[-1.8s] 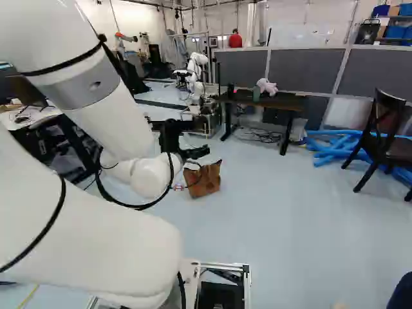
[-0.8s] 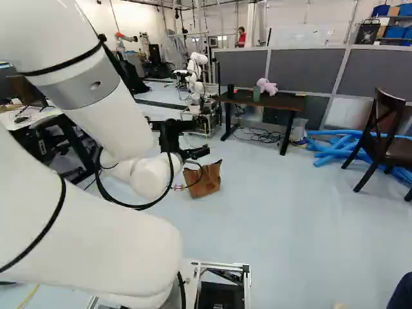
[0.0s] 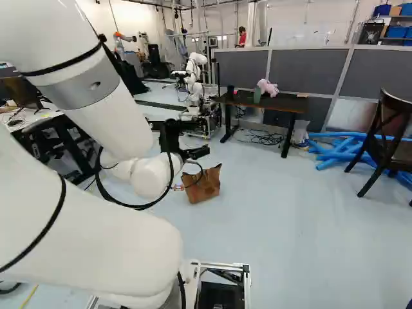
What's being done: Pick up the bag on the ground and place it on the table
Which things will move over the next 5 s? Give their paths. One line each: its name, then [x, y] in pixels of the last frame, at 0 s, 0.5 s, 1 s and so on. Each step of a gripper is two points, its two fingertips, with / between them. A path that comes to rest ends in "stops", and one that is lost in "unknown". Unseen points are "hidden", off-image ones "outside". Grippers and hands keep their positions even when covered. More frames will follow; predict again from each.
brown tote bag: [202, 184] [201, 190] [205, 197] [209, 204] [209, 212] [208, 218] stops
black gripper with orange tips: [210, 152]/[208, 147] [210, 152]/[208, 147] [210, 152]/[208, 147] [210, 152]/[208, 147] [210, 152]/[208, 147] [210, 151]/[208, 147] [211, 150]/[209, 147] [213, 151]/[211, 148] [214, 152]/[213, 149] [216, 158]/[215, 154] [217, 164]/[216, 160]

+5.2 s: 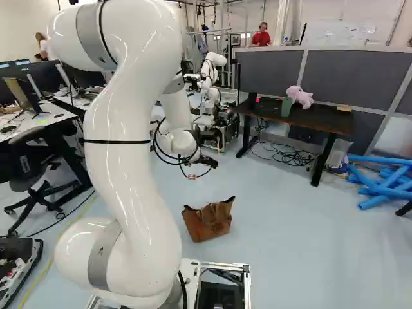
black gripper with orange tips: [217, 167]/[216, 163] [216, 176]/[216, 171] [215, 184]/[216, 179] [212, 191]/[214, 188] [210, 198]/[212, 194] [209, 203]/[210, 200] [209, 207]/[210, 204] [209, 210]/[210, 207] [210, 214]/[211, 210] [211, 217]/[212, 212] [212, 220]/[212, 215]

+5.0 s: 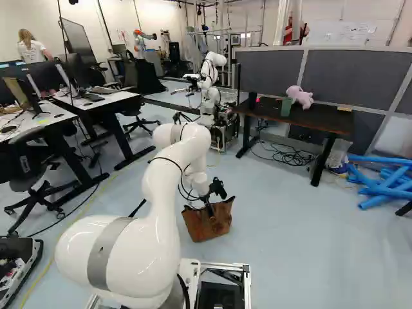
brown tote bag: [208, 220] [208, 219] [207, 217] [207, 216] [206, 215] [205, 213] [204, 211] [203, 208] [202, 205] [199, 203] [198, 201]
black gripper with orange tips: [212, 220]/[212, 215] [211, 215]/[211, 212] [209, 211]/[209, 209] [207, 209]/[208, 207] [206, 207]/[207, 205] [205, 205]/[206, 203] [204, 203]/[205, 201] [203, 200]/[204, 198] [202, 198]/[203, 196] [200, 195]/[201, 193] [198, 194]/[199, 192]

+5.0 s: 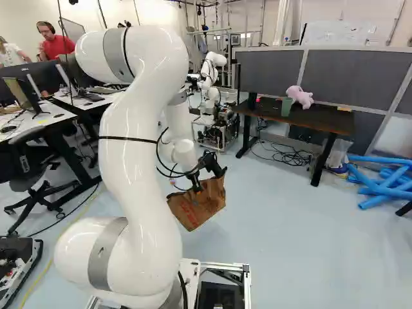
brown tote bag: [198, 201] [197, 200] [197, 200] [196, 200] [194, 197] [192, 194] [190, 190] [187, 184] [186, 178] [185, 172] [184, 165]
black gripper with orange tips: [198, 194]/[199, 192] [198, 192]/[199, 191] [199, 192]/[200, 190] [199, 191]/[199, 189] [196, 188]/[197, 186] [194, 185]/[196, 183] [192, 180]/[194, 178] [190, 174]/[191, 172] [189, 168]/[190, 166] [188, 161]/[190, 159] [188, 154]/[189, 153]

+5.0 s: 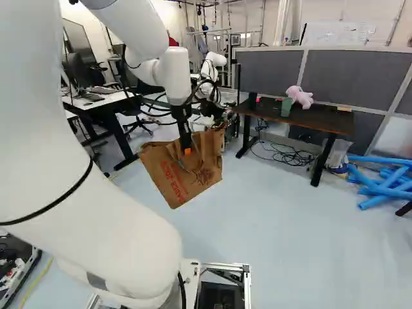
brown tote bag: [184, 165] [187, 159] [190, 151] [196, 141] [197, 131] [187, 124] stops
black gripper with orange tips: [188, 154]/[189, 153] [191, 148]/[192, 147] [195, 141]/[197, 139] [200, 133]/[202, 131] [202, 123]/[203, 121] [191, 116]/[193, 114] stops

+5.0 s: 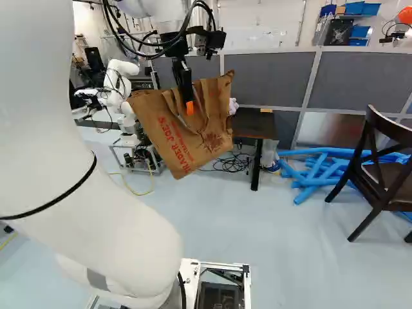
brown tote bag: [185, 124] [185, 123] [185, 123] [185, 123] [185, 123] [188, 121] [194, 118] [199, 113] [202, 111] [204, 115] [205, 118]
black gripper with orange tips: [190, 115]/[191, 113] [190, 115]/[191, 113] [190, 115]/[191, 113] [190, 115]/[191, 113] [190, 115]/[191, 113] [193, 113]/[194, 111] [197, 109]/[198, 107] [200, 106]/[202, 104] [203, 104]/[204, 102] [204, 107]/[206, 105] [205, 111]/[206, 109]

